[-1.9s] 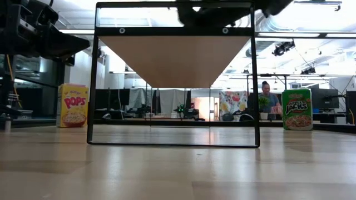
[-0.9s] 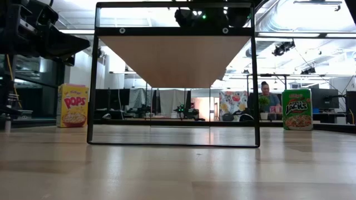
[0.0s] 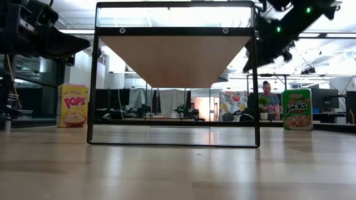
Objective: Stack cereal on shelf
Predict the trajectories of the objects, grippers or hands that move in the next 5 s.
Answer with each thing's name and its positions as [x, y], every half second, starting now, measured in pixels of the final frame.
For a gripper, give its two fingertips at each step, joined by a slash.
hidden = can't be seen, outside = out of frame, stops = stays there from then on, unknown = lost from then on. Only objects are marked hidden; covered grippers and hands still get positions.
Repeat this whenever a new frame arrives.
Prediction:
robot's right gripper: [243, 72]/[243, 72] [228, 94]/[228, 94] [213, 76]/[213, 76] [209, 62]/[209, 62] [198, 49]/[198, 49] [193, 46]/[193, 46] [223, 45]/[223, 45] [194, 38]/[194, 38] [185, 48]/[185, 48] [195, 52]/[195, 52] [196, 64]/[196, 64]

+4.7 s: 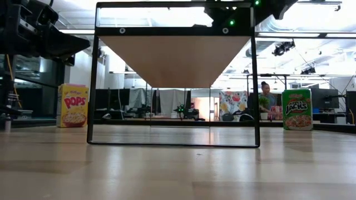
robot's right gripper: [197, 57]/[197, 57] [197, 67]/[197, 67] [200, 54]/[200, 54] [182, 53]/[182, 53] [186, 57]/[186, 57] [190, 63]/[190, 63] [189, 62]/[189, 62] [222, 41]/[222, 41] [251, 57]/[251, 57] outside/[269, 5] outside

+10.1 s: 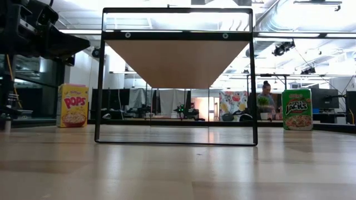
robot's right gripper: outside outside outside [188, 14]/[190, 16] [183, 35]/[185, 36] [180, 36]/[186, 39] [172, 29]/[180, 33] [215, 6]/[220, 6] [255, 20]/[255, 20] [247, 35]/[247, 35] [217, 41]/[217, 41]

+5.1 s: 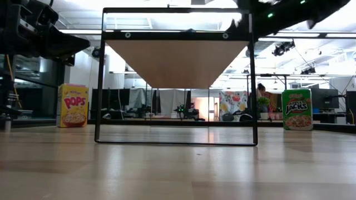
robot's right gripper: [211, 45]/[211, 45] [187, 52]/[187, 52] [184, 62]/[184, 62] [199, 58]/[199, 58] [179, 58]/[179, 58] [177, 57]/[177, 57] [171, 42]/[171, 42] [141, 18]/[141, 18] [143, 48]/[143, 48] [141, 51]/[141, 51] [127, 52]/[127, 52]

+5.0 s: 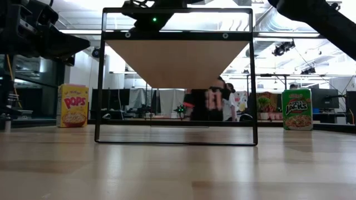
robot's right gripper: [127, 52]/[127, 52] [115, 59]/[115, 59] [115, 59]/[115, 59] [118, 56]/[118, 56] [133, 14]/[133, 14] [183, 26]/[183, 26] [186, 69]/[186, 69] [177, 68]/[177, 68] [171, 65]/[171, 65] [159, 59]/[159, 59] [154, 54]/[154, 54]

